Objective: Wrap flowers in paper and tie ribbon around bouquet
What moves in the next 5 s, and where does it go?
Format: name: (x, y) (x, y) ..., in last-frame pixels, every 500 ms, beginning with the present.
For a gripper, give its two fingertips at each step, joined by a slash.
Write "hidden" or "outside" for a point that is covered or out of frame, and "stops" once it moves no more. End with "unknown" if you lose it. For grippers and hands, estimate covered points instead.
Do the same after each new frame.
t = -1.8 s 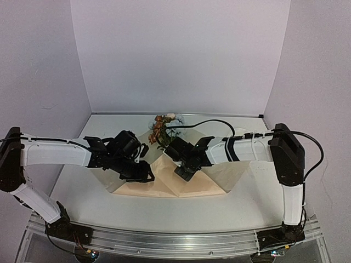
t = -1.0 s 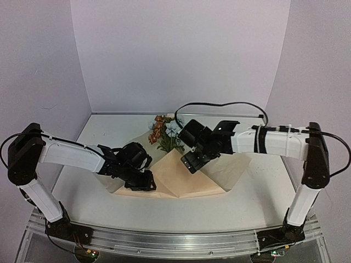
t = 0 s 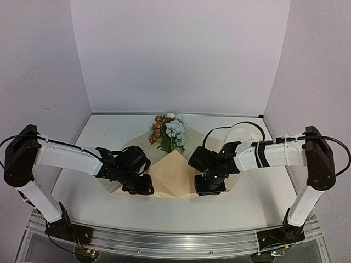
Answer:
peach wrapping paper: (171, 165) (171, 165) (171, 165) (171, 165) (171, 165) (171, 165) (171, 165) (172, 166) (175, 168) (179, 172) (184, 175)
artificial flower bouquet: (169, 137) (169, 137) (169, 137) (169, 137) (169, 137) (169, 137) (169, 137) (169, 137) (171, 140) (174, 142) (179, 145)
left gripper: (152, 195)/(154, 192) (146, 197)/(148, 195) (143, 196)/(146, 194) (159, 197)/(162, 195) (177, 198)/(179, 196) (190, 199)/(192, 197) (190, 199)/(192, 197) (191, 199)/(193, 197) (197, 199)/(199, 197) (203, 203)/(206, 201) (199, 199)/(202, 196)
right gripper: (196, 193)/(199, 196) (200, 196)/(202, 198) (205, 193)/(208, 195) (209, 192)/(213, 195) (213, 192)/(218, 196) (215, 192)/(221, 197) (215, 191)/(220, 195) (218, 192)/(220, 195) (223, 195)/(225, 197) (229, 198)/(231, 200) (237, 200)/(239, 202)

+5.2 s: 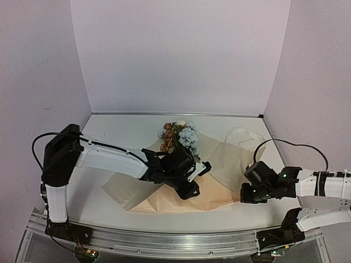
artificial flower bouquet: (180, 146) (181, 146) (182, 147) (182, 147) (182, 147) (183, 148) (184, 149) stops
left gripper: (197, 196)/(200, 193) (176, 204)/(179, 201) (161, 209)/(164, 206) (171, 205)/(173, 203) (193, 198)/(196, 195) (195, 207)/(198, 205) (197, 217)/(199, 215) (198, 224)/(200, 222) (197, 224)/(199, 222) (194, 216)/(196, 215) (186, 205)/(187, 203)
right gripper: (240, 200)/(242, 202) (237, 195)/(239, 197) (232, 190)/(234, 193) (226, 187)/(227, 190) (238, 192)/(240, 195) (237, 192)/(239, 195) (236, 191)/(238, 195) (234, 190)/(237, 194) (231, 184)/(234, 187) (233, 182)/(235, 186) (238, 184)/(240, 187)

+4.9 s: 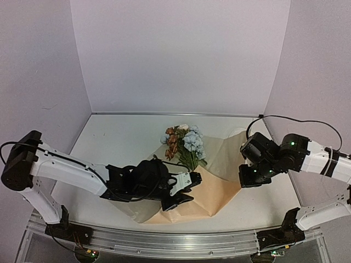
peach wrapping paper: (184, 180) (180, 179) (173, 178) (167, 178) (165, 178) (165, 180) stops
left gripper: (192, 200)/(194, 198) (168, 219)/(171, 217) (167, 218)/(170, 216) (165, 212)/(167, 210) (163, 198)/(164, 195) (165, 181)/(167, 178) (168, 163)/(170, 160) (167, 161)/(169, 158) (165, 163)/(166, 161) stops
right gripper: (241, 185)/(242, 188) (232, 182)/(234, 185) (199, 182)/(201, 184) (176, 182)/(178, 184) (172, 184)/(174, 186) (173, 186)/(175, 189) (174, 189)/(175, 191) (177, 192)/(181, 194) (181, 195)/(189, 198) (183, 197)/(192, 200) (183, 198)/(191, 202)

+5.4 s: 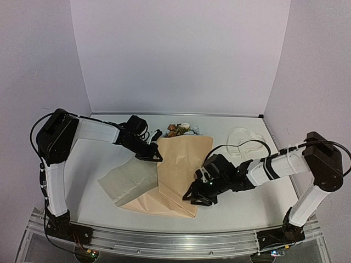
left gripper: (161, 162)/(163, 159) (160, 159)/(162, 157) (158, 157)/(160, 154) (165, 149)/(168, 146) (167, 172)/(169, 169) (165, 193)/(167, 191) stops
right gripper: (183, 199)/(191, 203) (184, 206)/(193, 210) (182, 208)/(191, 213) (181, 208)/(190, 213) (180, 208)/(189, 213) (180, 206)/(189, 211) (182, 200)/(192, 205) (183, 192)/(192, 198) (183, 183)/(192, 190) (184, 174)/(193, 181) (191, 163)/(198, 170)

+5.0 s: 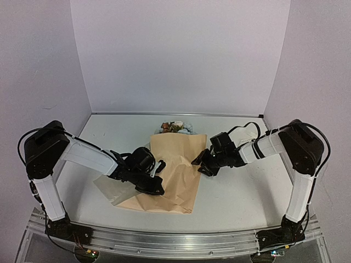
peach wrapping paper: (157, 176) (156, 176) (154, 176) (153, 176) (153, 176) (154, 176) (153, 172) (152, 170) stops
artificial flower bouquet: (175, 147) (173, 146) (171, 146) (171, 146) (171, 146) (171, 146) (170, 145) stops
left gripper: (162, 195)/(165, 192) (161, 195)/(163, 192) (155, 192)/(157, 190) (151, 185)/(154, 183) (145, 193)/(148, 189) (138, 206)/(140, 203) (130, 199)/(132, 196) (124, 197)/(126, 195) (120, 200)/(122, 197) (111, 200)/(115, 196) (107, 199)/(111, 195)
right gripper: (191, 163)/(198, 170) (196, 145)/(201, 153) (201, 136)/(207, 144) (188, 157)/(196, 161) (170, 190)/(178, 191) (168, 198)/(174, 198) (166, 194)/(172, 193) (160, 193)/(166, 193) (152, 195)/(158, 195) (149, 196)/(155, 196) (149, 197)/(155, 197)

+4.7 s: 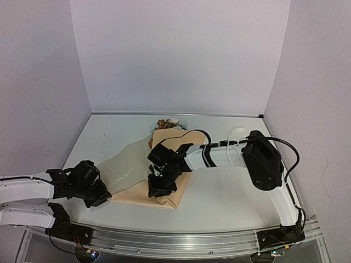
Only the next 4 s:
left gripper: (108, 200)/(112, 196) (107, 199)/(111, 195) (107, 192)/(109, 190) (106, 195)/(110, 190) (106, 197)/(111, 190) (105, 201)/(113, 192) (106, 203)/(114, 194) (108, 203)/(116, 193) (111, 202)/(117, 192)
right gripper: (149, 197)/(155, 197) (149, 197)/(155, 197) (149, 197)/(155, 197) (149, 197)/(155, 197) (149, 197)/(155, 197) (150, 198)/(157, 198) (153, 198)/(160, 198) (157, 198)/(164, 198) (161, 198)/(169, 198)

